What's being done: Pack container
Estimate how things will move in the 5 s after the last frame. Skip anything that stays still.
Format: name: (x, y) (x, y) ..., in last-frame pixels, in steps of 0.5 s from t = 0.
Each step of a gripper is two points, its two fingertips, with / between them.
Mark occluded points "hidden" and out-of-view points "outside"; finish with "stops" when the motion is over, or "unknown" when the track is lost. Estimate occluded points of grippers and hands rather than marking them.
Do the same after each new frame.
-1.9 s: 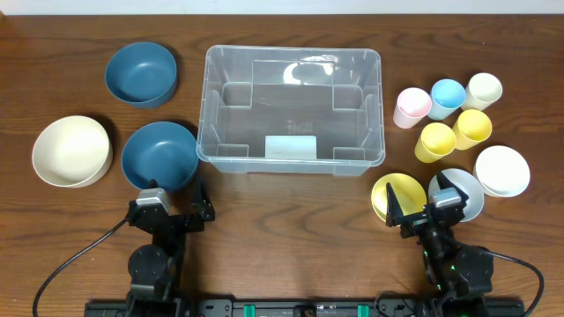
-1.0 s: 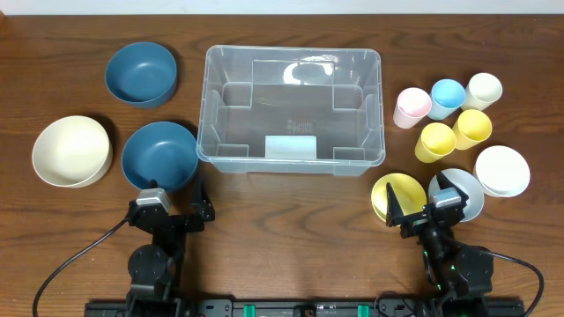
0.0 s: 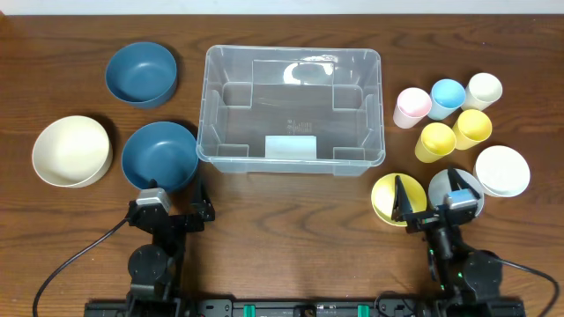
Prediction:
small yellow bowl: (398, 199) (398, 199) (398, 199) (398, 199) (398, 199) (396, 201) (377, 208) (341, 191) (312, 161) (309, 82) (318, 86)
robot's right gripper: (397, 176)/(446, 166) (407, 136)/(462, 124) (390, 168)/(426, 167) (403, 208)/(434, 233) (398, 209)/(417, 233) (403, 220)/(410, 230) (394, 230)/(394, 230) (359, 219)/(359, 219) (333, 143)/(333, 143) (339, 83)/(339, 83) (352, 82)/(352, 82)

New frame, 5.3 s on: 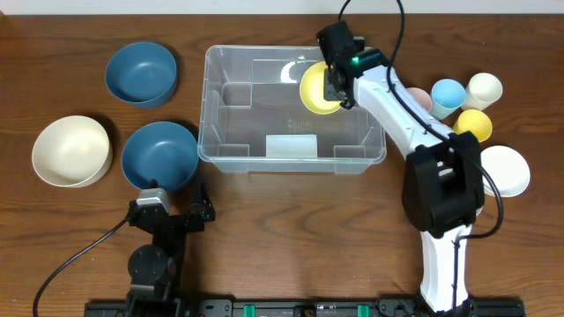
small grey bowl: (456, 195) (456, 195) hidden (456, 195) (456, 195) (456, 195) (451, 194) (434, 196) (374, 216) (321, 179) (313, 87)
robot's right gripper: (348, 89)/(348, 89) (341, 94)/(355, 94) (320, 81)/(356, 81) (424, 87)/(466, 102) (483, 182)/(514, 214) (465, 197)/(483, 225) (454, 208)/(463, 223) (451, 221)/(451, 221) (394, 231)/(394, 231) (338, 179)/(338, 179) (337, 64)/(337, 64)

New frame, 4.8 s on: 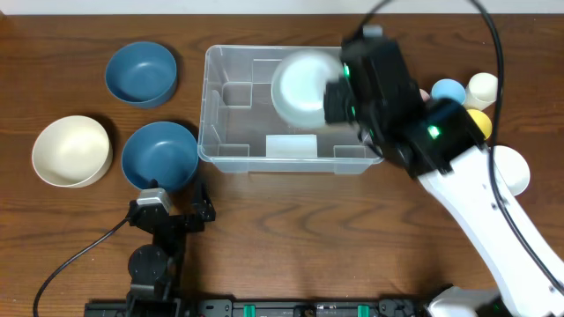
small grey bowl: (308, 89) (321, 82) (323, 88) (324, 95) stops
small white bowl: (501, 171) (501, 171) (501, 171) (501, 171) (501, 171) (501, 171) (501, 171) (500, 173) (493, 173) (476, 136) (456, 74)
robot's right gripper: (337, 81)/(339, 81) (346, 83)/(346, 83) (341, 88)/(341, 88) (332, 91)/(351, 92) (344, 69)/(380, 73) (493, 102)/(531, 134) (541, 153)/(558, 187) (501, 183)/(512, 207) (497, 197)/(497, 197) (534, 175)/(534, 175) (492, 72)/(493, 72)

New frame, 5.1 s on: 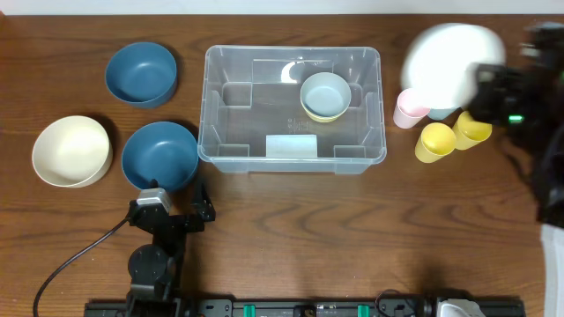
small white bowl: (453, 66) (344, 63) (325, 88) (329, 98) stops
robot's right gripper: (464, 66)/(465, 66) (348, 54)/(352, 53) (343, 77)/(343, 77) (338, 82)/(354, 83) (413, 76)/(458, 91) (501, 101)/(544, 137) (497, 122)/(527, 155) (490, 119)/(510, 142) (472, 121)/(485, 134) (476, 138)/(476, 138) (513, 124)/(513, 124)

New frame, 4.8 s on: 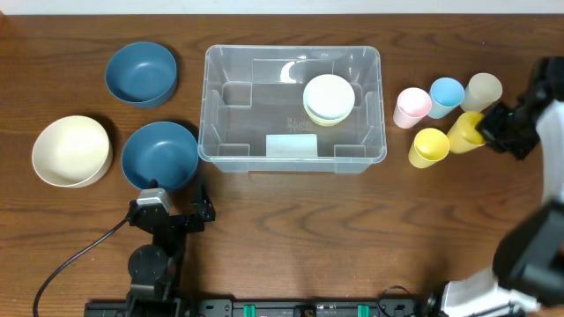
yellow cup: (467, 132) (472, 96) (346, 106) (324, 130) (317, 139) (320, 138) stops
yellow cup: (428, 148) (428, 148) (428, 148) (428, 148) (428, 148) (428, 148) (428, 148) (428, 148) (428, 148) (431, 147) (444, 143)
robot's right gripper: (488, 139)/(488, 139) (481, 101)/(483, 103) (359, 109)/(359, 109) (335, 138)/(335, 138) (336, 134)/(336, 134) (332, 137)/(343, 136) (393, 106)/(421, 111) (457, 138)/(479, 152) (445, 142)/(460, 154) (446, 152)/(446, 152) (455, 162)/(455, 162)

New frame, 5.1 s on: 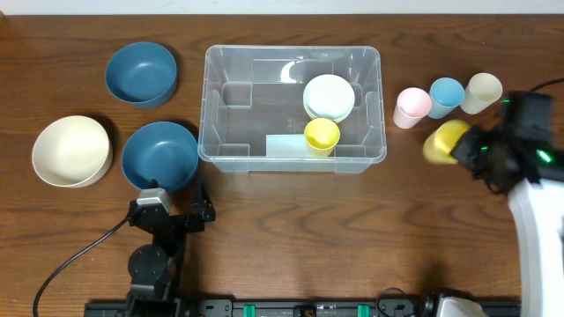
yellow cup: (447, 143) (394, 107) (328, 129) (323, 131) stops
pink cup: (412, 107) (412, 107) (412, 107) (412, 107) (412, 107) (412, 107) (413, 106) (423, 96) (433, 87) (407, 86) (350, 112)
robot's right gripper: (469, 146)/(469, 146) (411, 110)/(411, 110) (343, 129)/(343, 129) (332, 127)/(350, 129) (379, 70)/(403, 76) (415, 93)/(433, 102) (423, 100)/(435, 108) (422, 117)/(424, 118) (442, 102)/(442, 102) (392, 88)/(392, 88) (342, 119)/(342, 119)

